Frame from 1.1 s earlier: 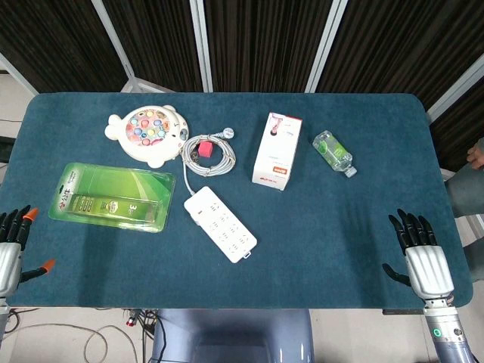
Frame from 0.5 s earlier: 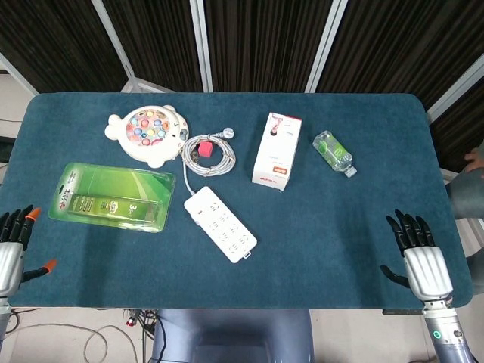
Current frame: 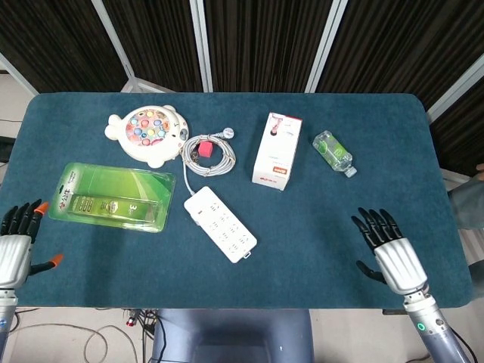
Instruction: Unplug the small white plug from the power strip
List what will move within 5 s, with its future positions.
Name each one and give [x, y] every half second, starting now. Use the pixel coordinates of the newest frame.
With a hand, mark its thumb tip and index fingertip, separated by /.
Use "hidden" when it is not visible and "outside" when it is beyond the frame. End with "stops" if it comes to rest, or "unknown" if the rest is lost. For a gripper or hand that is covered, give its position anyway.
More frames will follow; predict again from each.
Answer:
left robot hand: [61, 256]/[47, 203] [102, 234]/[100, 180] [136, 222]/[146, 169] [160, 223]/[176, 173] [175, 226]/[196, 180] [184, 228]/[208, 188] [191, 229]/[215, 196] [194, 227]/[213, 201] [197, 226]/[212, 205] stops
right robot hand: [357, 262]/[352, 217] [300, 269]/[280, 240] [270, 275]/[243, 249] [258, 275]/[229, 249] [253, 274]/[224, 250] [253, 274]/[224, 250] [254, 275]/[226, 252] [255, 275]/[227, 250] stops

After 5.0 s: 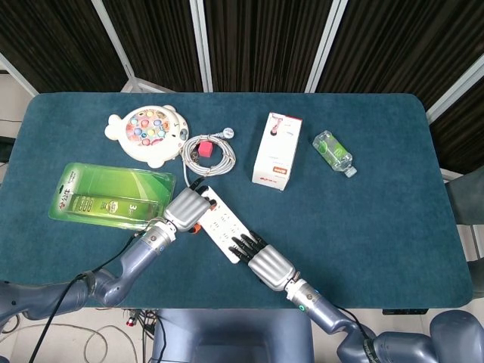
small white plug: hidden hidden hidden hidden hidden hidden [207, 205] [195, 200] [177, 194] [163, 197] [179, 202]
left robot hand: [200, 227]/[213, 207] [200, 227]/[214, 206] [202, 226]/[216, 205] [205, 226]/[219, 203] [206, 226]/[219, 203] [207, 225]/[221, 203] [205, 219]/[220, 198] [191, 211]/[205, 189] [170, 203]/[184, 181] [150, 204]/[164, 169] [138, 206]/[144, 163]
right robot hand: [256, 275]/[229, 248] [256, 274]/[228, 247] [256, 274]/[228, 247] [255, 274]/[228, 247] [254, 276]/[226, 248] [253, 276]/[225, 250] [253, 277]/[224, 253] [255, 272]/[228, 245] [259, 259]/[235, 225] [275, 246]/[254, 211] [303, 231]/[290, 194]

